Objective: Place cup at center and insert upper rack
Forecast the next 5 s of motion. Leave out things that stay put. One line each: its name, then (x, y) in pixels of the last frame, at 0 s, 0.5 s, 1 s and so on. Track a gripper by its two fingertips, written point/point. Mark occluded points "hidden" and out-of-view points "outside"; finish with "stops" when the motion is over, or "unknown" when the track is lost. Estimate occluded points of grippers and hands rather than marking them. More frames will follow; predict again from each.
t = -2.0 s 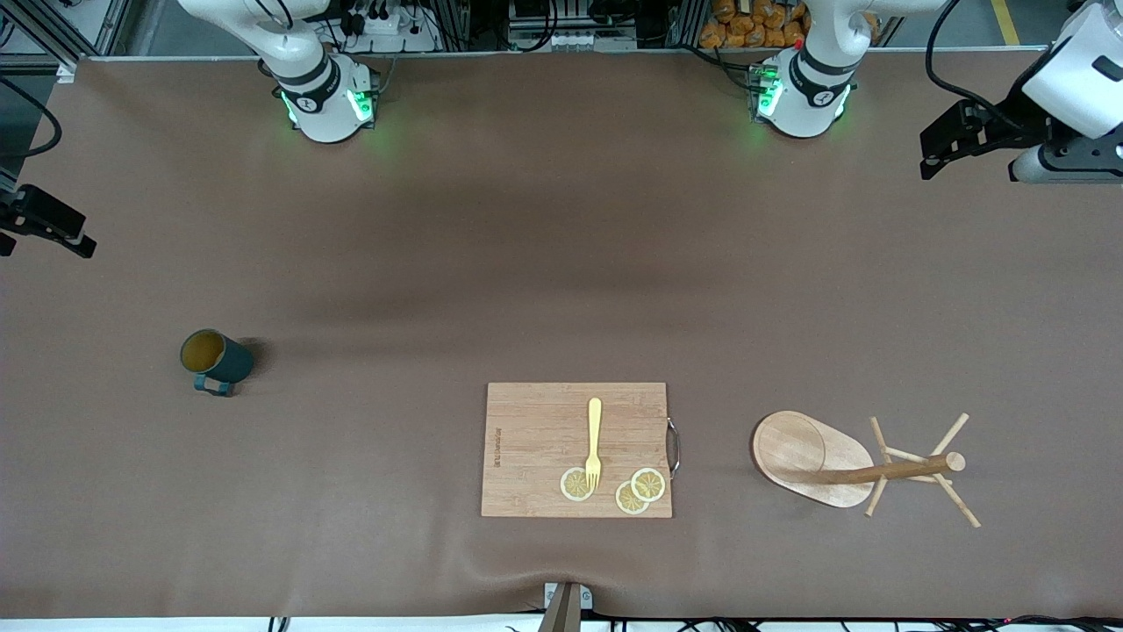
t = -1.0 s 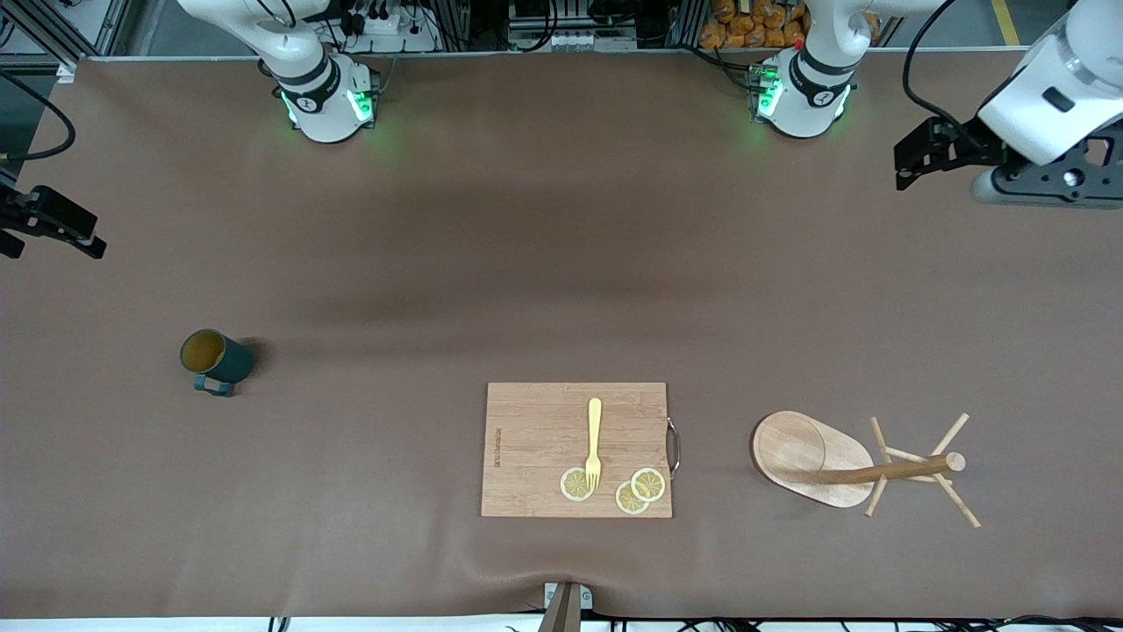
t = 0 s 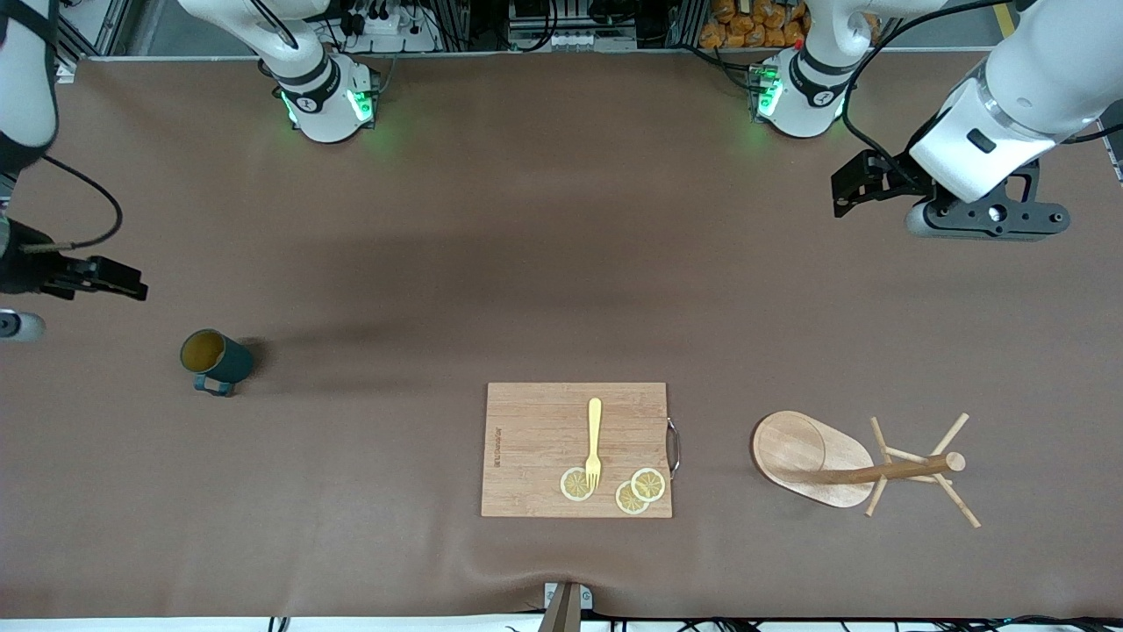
dark teal mug: (216, 360) (216, 360) (216, 360) (216, 360) (216, 360) (216, 360) (216, 359) (217, 358) (247, 350) (305, 326) (386, 300)
robot's left gripper: (839, 210)/(912, 214) (867, 208)/(945, 216) (870, 205)/(948, 215) (871, 202)/(949, 212) (870, 201)/(948, 212) (874, 203)/(953, 213) (874, 203)/(952, 213) (876, 203)/(955, 213) stops
robot's right gripper: (75, 294)/(142, 295) (122, 324)/(180, 326) (175, 338)/(226, 340) (196, 349)/(237, 350) (211, 354)/(244, 356) (221, 356)/(241, 358) (227, 357)/(231, 357) (228, 356)/(230, 356) (254, 348)/(257, 348) (319, 324)/(321, 325) (400, 300)/(401, 301)

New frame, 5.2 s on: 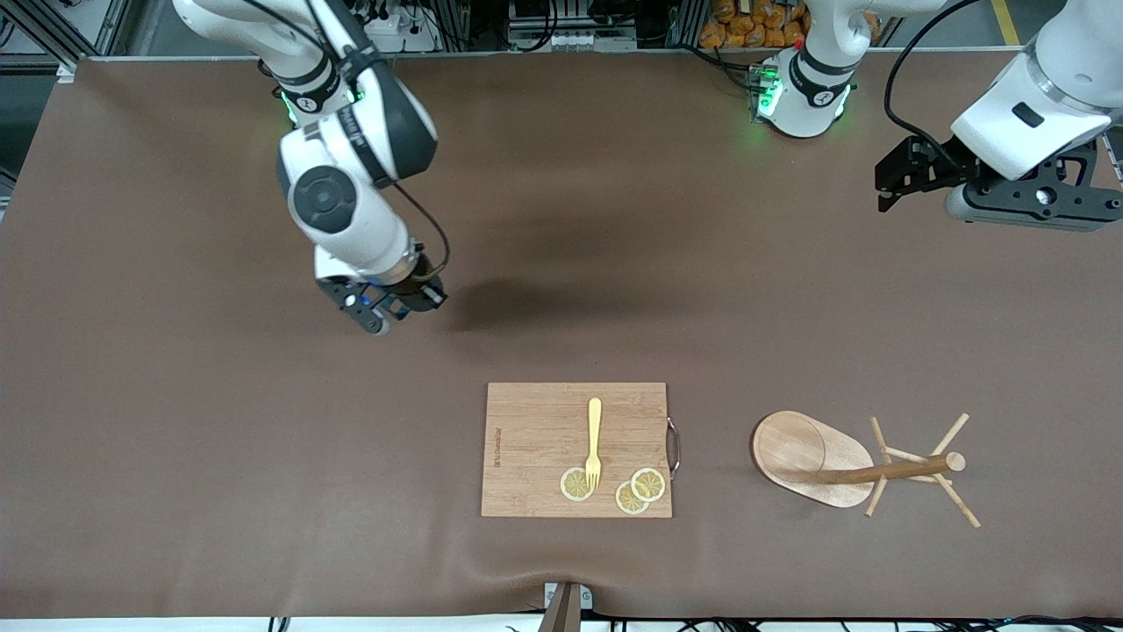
dark teal mug: (414, 291) (464, 286) (507, 283) (550, 281) (558, 279) (567, 277) stops
robot's left gripper: (883, 206)/(962, 214) (884, 206)/(962, 214) (883, 206)/(962, 215) (880, 207)/(958, 216) (879, 207)/(957, 216) (876, 207)/(954, 216) (875, 207)/(953, 216) (873, 207)/(951, 217) (873, 208)/(950, 218) (871, 208)/(948, 217) (811, 198)/(887, 204)
robot's right gripper: (425, 292)/(427, 294) (488, 286)/(489, 288) (548, 291)/(549, 293) (556, 300)/(556, 302) (575, 287)/(575, 289) (576, 290)/(577, 292) (579, 289)/(580, 291) (577, 284)/(581, 303) (571, 271)/(579, 312) (548, 266)/(559, 313) (455, 275)/(474, 326)

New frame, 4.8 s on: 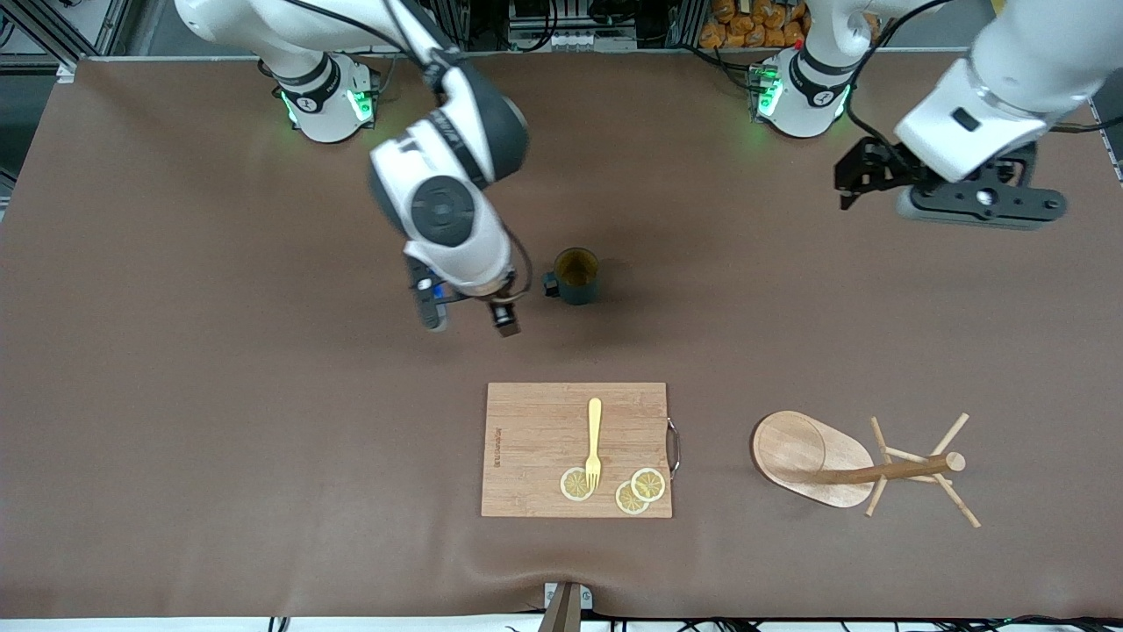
robot's left gripper: (845, 203)/(922, 211) (742, 201)/(815, 205) (638, 217)/(703, 214) (563, 235)/(620, 225) (522, 238)/(575, 226) (502, 249)/(550, 234) (503, 254)/(545, 233) (500, 260)/(542, 242) (504, 274)/(546, 258) (510, 287)/(552, 272) (506, 297)/(549, 284)
robot's right gripper: (492, 270)/(508, 321) (410, 283)/(434, 333) (314, 294)/(348, 340) (236, 302)/(278, 339) (165, 300)/(213, 327) (118, 280)/(172, 297) (117, 266)/(173, 278) (114, 253)/(172, 263) (89, 245)/(149, 256) (49, 248)/(118, 245) (35, 242)/(106, 243)

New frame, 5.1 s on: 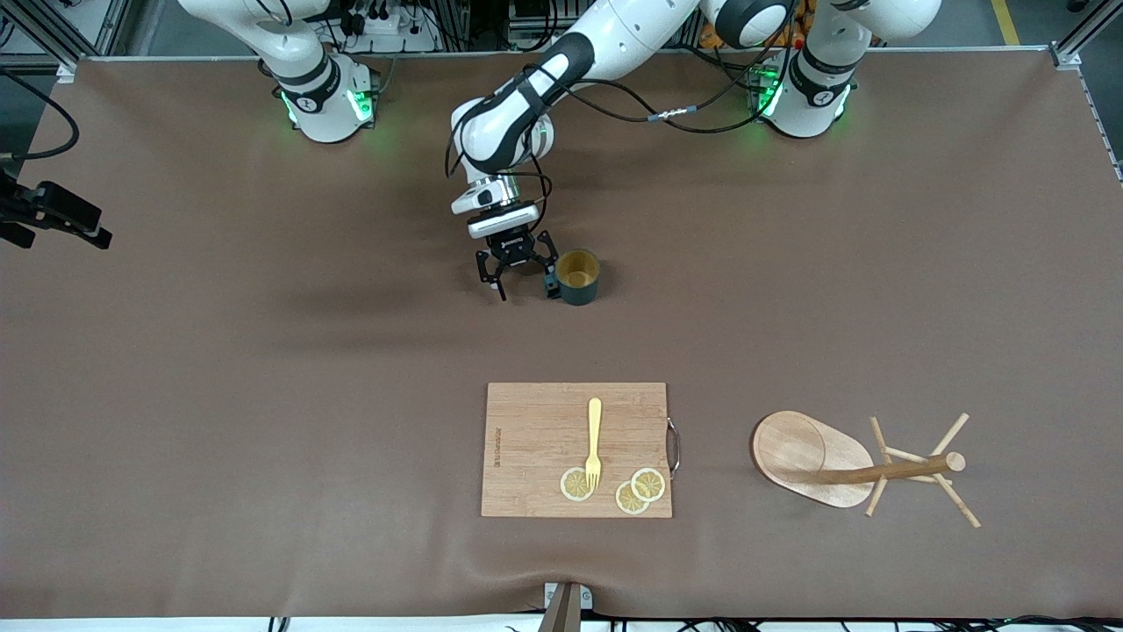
dark teal mug: (576, 277) (581, 281) (580, 282) (572, 288) (562, 293) (571, 296) (625, 314) (712, 342) (799, 363) (810, 355) (819, 386)
robot's left gripper: (506, 298)/(549, 285) (510, 304)/(553, 290) (512, 305)/(555, 291) (527, 307)/(548, 300) (532, 306)/(534, 305) (535, 312)/(538, 311) (584, 339)/(587, 337) (660, 365)/(663, 363) (753, 383)/(755, 381) (793, 392)/(794, 389) (805, 405)/(805, 402)
robot's right gripper: (33, 242)/(105, 243) (26, 239)/(100, 240) (24, 238)/(98, 239) (14, 236)/(90, 237) (27, 229)/(102, 228) (4, 229)/(82, 229) (8, 220)/(85, 221) stops

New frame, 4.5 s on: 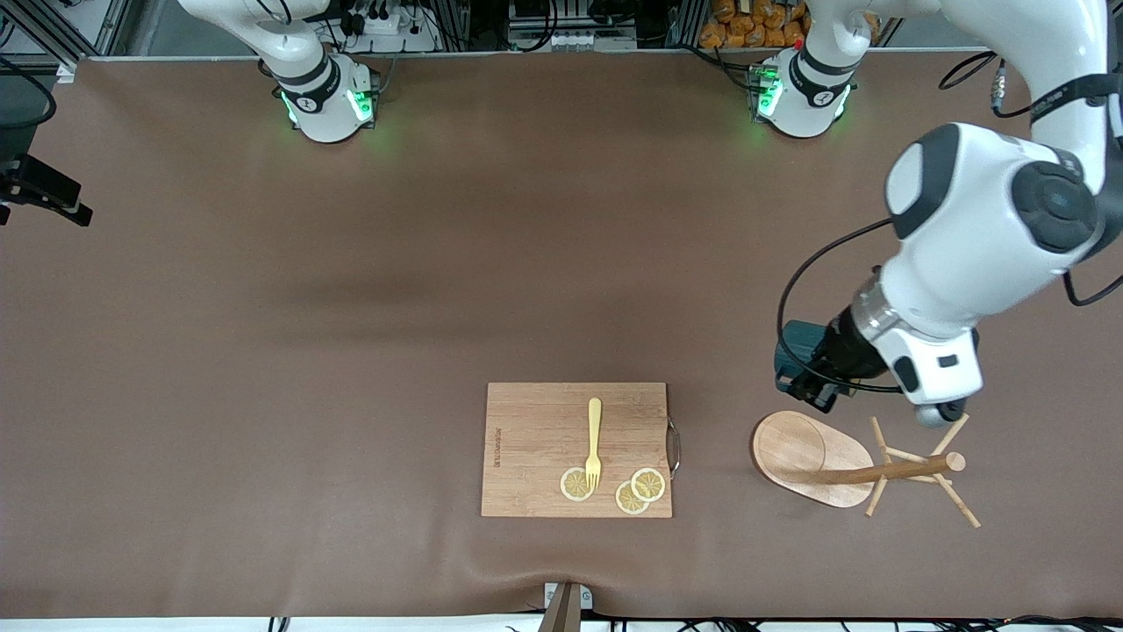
dark teal mug: (811, 355) (820, 388) (828, 421) (838, 453) (864, 453) (888, 453) (888, 451) (884, 456) (891, 479) stops
robot's left gripper: (794, 393)/(795, 390) (806, 407)/(806, 403) (833, 472)/(831, 468) (860, 496)/(858, 493) (886, 492)/(885, 489) (918, 494)/(916, 491) (916, 490)/(914, 487) (934, 506)/(906, 469) (975, 506)/(932, 450) (994, 479)/(966, 428) (955, 382)/(970, 341)

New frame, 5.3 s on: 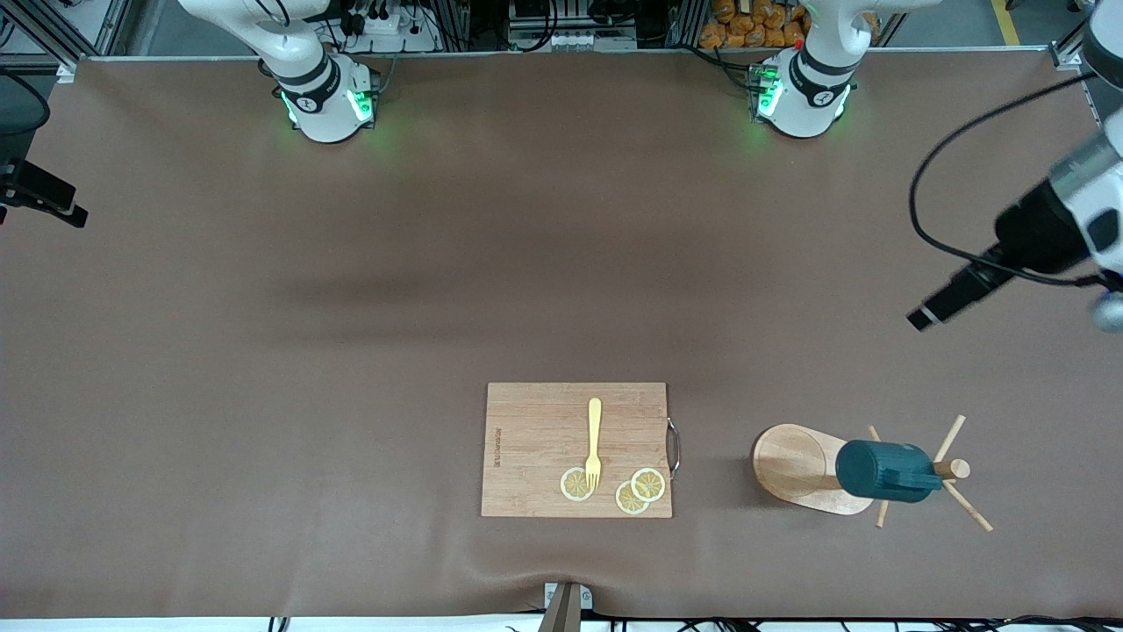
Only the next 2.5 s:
robot's left gripper: (916, 322)/(957, 289) (906, 251)/(971, 234) (891, 215)/(964, 208) (891, 201)/(966, 200) (890, 198)/(967, 197) (897, 195)/(973, 194)

